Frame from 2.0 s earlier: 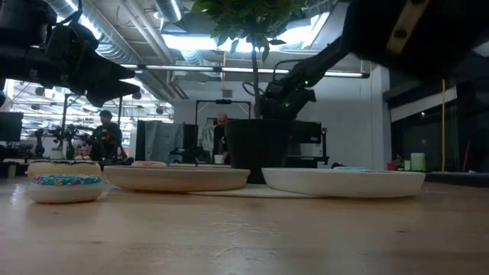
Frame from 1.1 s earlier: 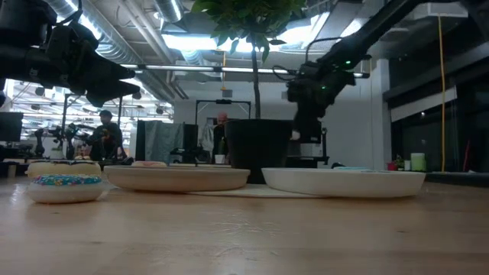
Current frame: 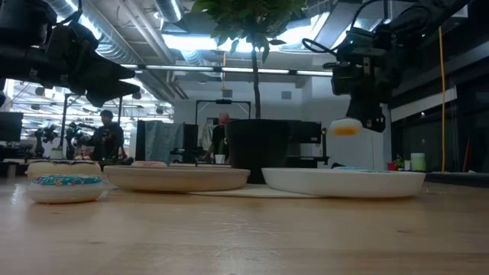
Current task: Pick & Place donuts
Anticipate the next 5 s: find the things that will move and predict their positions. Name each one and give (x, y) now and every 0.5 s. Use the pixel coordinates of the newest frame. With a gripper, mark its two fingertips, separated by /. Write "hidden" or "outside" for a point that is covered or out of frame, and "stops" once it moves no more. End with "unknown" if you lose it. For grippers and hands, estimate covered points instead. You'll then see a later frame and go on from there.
small donut with purple icing: (346, 127) (346, 121) (344, 121) (344, 135) (344, 153) (345, 170) (345, 174) stops
robot's right gripper: (346, 125)/(346, 126) (348, 119)/(348, 120) (345, 118)/(345, 118) (348, 136)/(348, 136) (348, 152)/(348, 153) (347, 170)/(347, 170) (345, 167)/(347, 170) (331, 150)/(336, 158) (322, 122)/(327, 130) (311, 102)/(312, 108) (302, 133)/(303, 139)

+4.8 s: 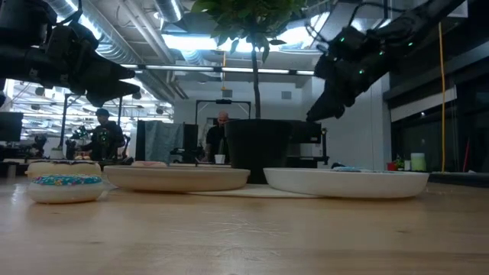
purple sprinkled donut: hidden hidden hidden hidden hidden hidden (301, 153) (304, 143) (307, 127) (338, 118) (386, 124)
robot's right gripper: (307, 117)/(307, 122) (290, 146)/(294, 152) (287, 154)/(292, 161) (289, 164)/(294, 170) (292, 172)/(296, 177) (295, 174)/(296, 175) (301, 154)/(302, 155) (306, 142)/(307, 143) (310, 123)/(310, 123) (340, 115)/(341, 116) (393, 125)/(393, 126)

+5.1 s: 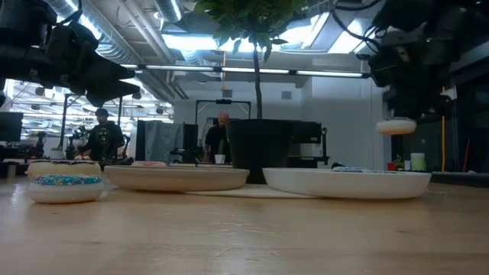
purple sprinkled donut: (396, 126) (414, 124) (401, 130) (381, 138) (373, 160) (373, 177) (374, 179) stops
robot's right gripper: (399, 127)/(399, 127) (414, 125)/(414, 125) (403, 138)/(404, 139) (379, 141)/(379, 142) (369, 160)/(370, 161) (369, 176)/(369, 177) (366, 176)/(369, 179) (369, 177)/(373, 182) (359, 145)/(363, 152) (337, 104)/(344, 117) (334, 104)/(345, 116)

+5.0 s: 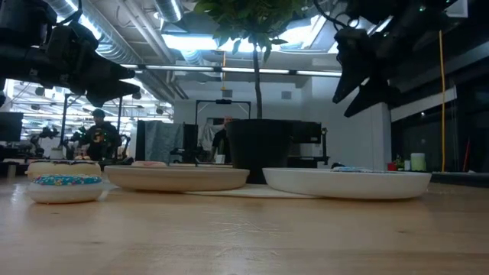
robot's right gripper: (334, 104)/(345, 116) (338, 117)/(352, 126) (339, 117)/(354, 127) (327, 93)/(348, 108) (333, 74)/(353, 87) (352, 104)/(370, 113) (357, 132)/(377, 142) (360, 148)/(381, 160) (355, 161)/(378, 173) (359, 169)/(378, 179) (365, 172)/(373, 176)

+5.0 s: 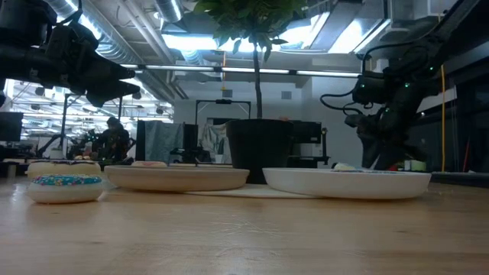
large donut with blue icing: (354, 173) (351, 169) (355, 141) (377, 115) (404, 87) (414, 72) (414, 58) (408, 53) (388, 43) (309, 26) (249, 14)
robot's right gripper: (365, 172)/(373, 176) (361, 166)/(364, 167) (366, 138)/(368, 139) (390, 110)/(392, 111) (417, 82)/(419, 85) (424, 68)/(424, 70) (428, 56)/(429, 58) (422, 54)/(423, 56) (404, 56)/(406, 59) (330, 32)/(332, 34) (255, 16)/(257, 19)

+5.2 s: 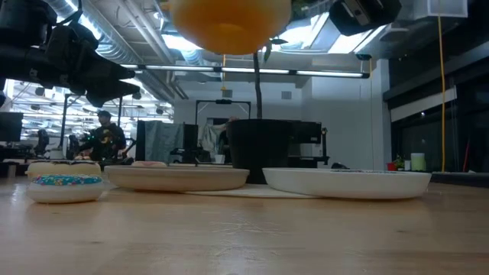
large donut with blue icing: (231, 11) (234, 23) (234, 27) (235, 27) (235, 27) (236, 27) (239, 25) (239, 25) (238, 23) (238, 21) (237, 18)
robot's left gripper: (140, 88)/(134, 75) (140, 88)/(134, 76) (140, 90)/(134, 73) (130, 70)/(117, 39) (108, 17)/outside outside outside outside outside outside outside
robot's right gripper: (257, 20)/(259, 22) (263, 29)/(265, 31) (261, 30)/(264, 33) (261, 31)/(264, 33) (262, 31)/(264, 33) (262, 31)/(265, 33) (264, 29)/(267, 31) (265, 28)/(268, 30) (264, 28)/(267, 31) (265, 28)/(267, 30) (263, 23)/(265, 26)

